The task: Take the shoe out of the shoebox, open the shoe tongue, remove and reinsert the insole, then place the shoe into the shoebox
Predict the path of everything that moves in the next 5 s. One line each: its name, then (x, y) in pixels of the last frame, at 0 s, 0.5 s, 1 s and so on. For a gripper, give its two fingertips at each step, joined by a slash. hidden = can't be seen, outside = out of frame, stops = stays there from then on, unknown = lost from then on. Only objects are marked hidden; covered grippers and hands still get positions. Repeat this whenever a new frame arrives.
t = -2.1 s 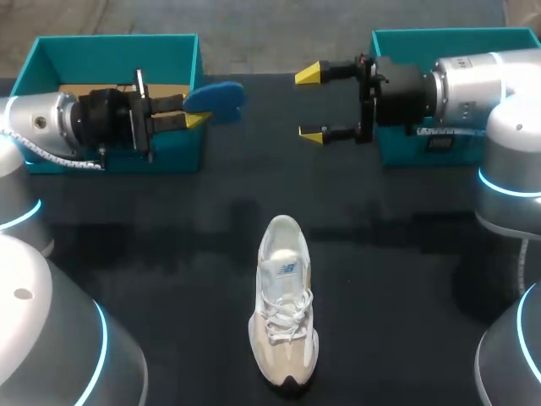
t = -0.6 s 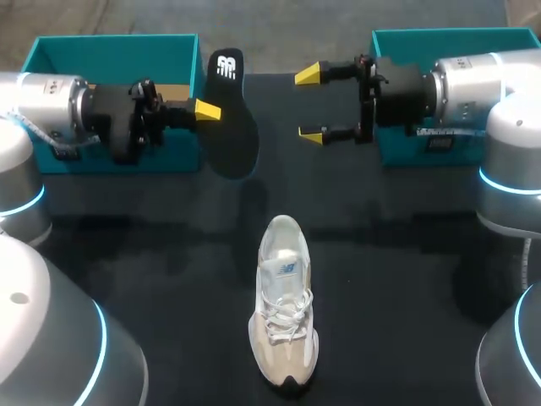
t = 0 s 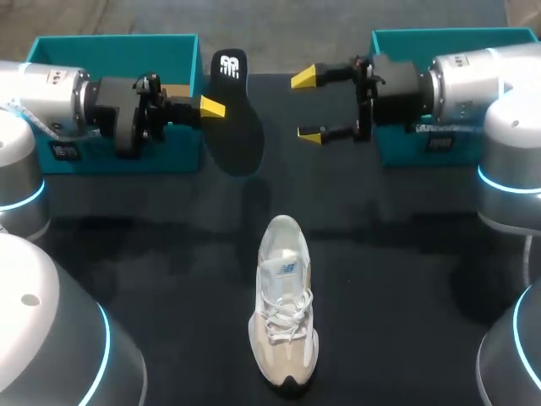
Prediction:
robot's right gripper: (291, 86)/(297, 129) (267, 90)/(279, 129) (258, 96)/(269, 134) (240, 103)/(252, 136) (235, 116)/(241, 134) (234, 124)/(239, 136) (236, 125)/(240, 135) (233, 129)/(236, 136) (230, 129)/(232, 134) (233, 131)/(235, 137) (233, 132)/(235, 137)

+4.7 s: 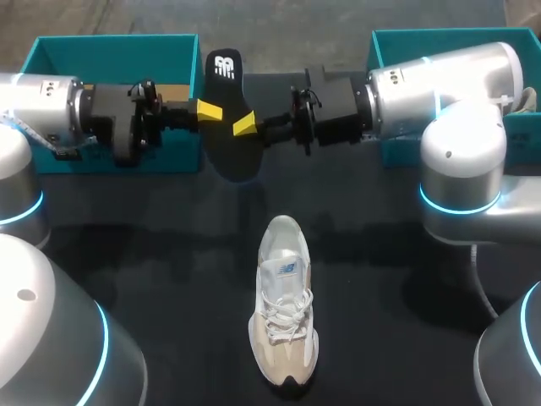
black insole with blue underside: (231, 119) (231, 121) (231, 124) (241, 125) (253, 126) (265, 127) (277, 129) (283, 133) (286, 135) stops
robot's left gripper: (221, 116)/(221, 118) (221, 117)/(221, 120) (220, 116)/(220, 125) (188, 124)/(181, 160) (187, 124)/(175, 163) (181, 144)/(162, 188) (185, 154)/(164, 202) (193, 165)/(174, 210) (194, 188)/(182, 227) (196, 187)/(184, 226) (198, 195)/(186, 234)
robot's right gripper: (234, 132)/(236, 137) (232, 132)/(234, 137) (233, 134)/(234, 136) (248, 143)/(248, 144) (253, 142)/(253, 143) (268, 145)/(269, 146) (279, 146)/(280, 146) (285, 156)/(286, 156) (289, 160)/(290, 160) stops

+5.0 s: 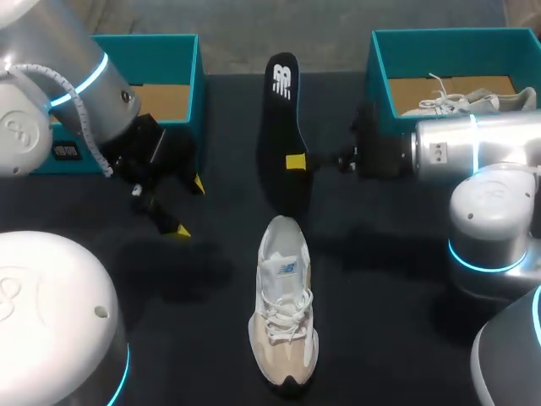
black insole with blue underside: (284, 138) (283, 149) (281, 156) (276, 164) (271, 167) (271, 171) (270, 178) (270, 188) (270, 197) (270, 201) (272, 195)
robot's left gripper: (198, 195)/(186, 234) (197, 219)/(183, 258) (203, 225)/(190, 264) (216, 239)/(208, 278) (216, 239)/(209, 278) (218, 236)/(211, 276) stops
robot's right gripper: (287, 163)/(288, 163) (287, 177)/(287, 176) (286, 181)/(287, 180) (278, 194)/(278, 193) (274, 194)/(275, 194) (275, 198)/(275, 197) (273, 205)/(273, 205) (272, 215)/(272, 214) (271, 223)/(272, 223) (270, 229)/(270, 228) (273, 219)/(273, 218)

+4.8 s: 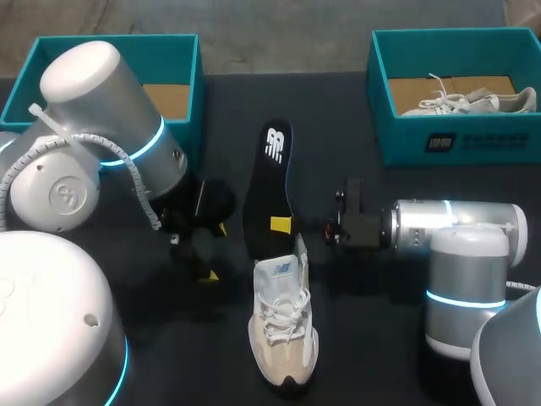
black insole with blue underside: (270, 198) (274, 191) (278, 184) (281, 186) (282, 188) (284, 193) (286, 202) (285, 210) (283, 217) (281, 223) (278, 229)
robot's right gripper: (271, 224)/(271, 223) (277, 213)/(277, 212) (279, 209)/(280, 209) (282, 212)/(283, 212) (284, 213)/(284, 213) (285, 219)/(285, 219) (286, 228)/(286, 227) (284, 236)/(284, 235) (283, 244)/(283, 244) (282, 253)/(282, 252) (280, 261)/(280, 261)

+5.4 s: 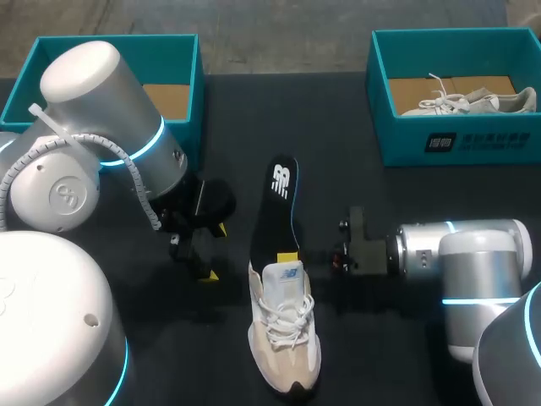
black insole with blue underside: (276, 230) (276, 228) (276, 226) (276, 225) (276, 225) (274, 227) (277, 233) (278, 241) (278, 249) stops
robot's right gripper: (277, 261)/(278, 259) (274, 255)/(276, 252) (271, 245)/(272, 241) (274, 235)/(275, 232) (269, 232)/(270, 229) (267, 231)/(267, 231) (270, 237)/(271, 236) (271, 247)/(272, 246) (271, 258)/(271, 258) (267, 259)/(267, 257) (262, 248)/(264, 244)

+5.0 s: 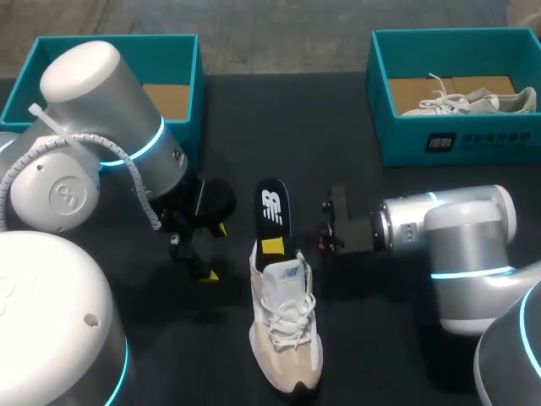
black insole with blue underside: (276, 251) (276, 251) (278, 258) (278, 266) (279, 271) (279, 271) (280, 277) (280, 286) (280, 291) (281, 291) (282, 298)
robot's right gripper: (262, 248)/(264, 244) (266, 236)/(267, 235) (268, 242)/(269, 242) (268, 259)/(268, 259) (266, 256)/(268, 254) (267, 237)/(268, 236) (271, 241)/(271, 240) (271, 258)/(271, 258) (266, 257)/(268, 256) (270, 240)/(271, 239) (271, 249)/(272, 249)

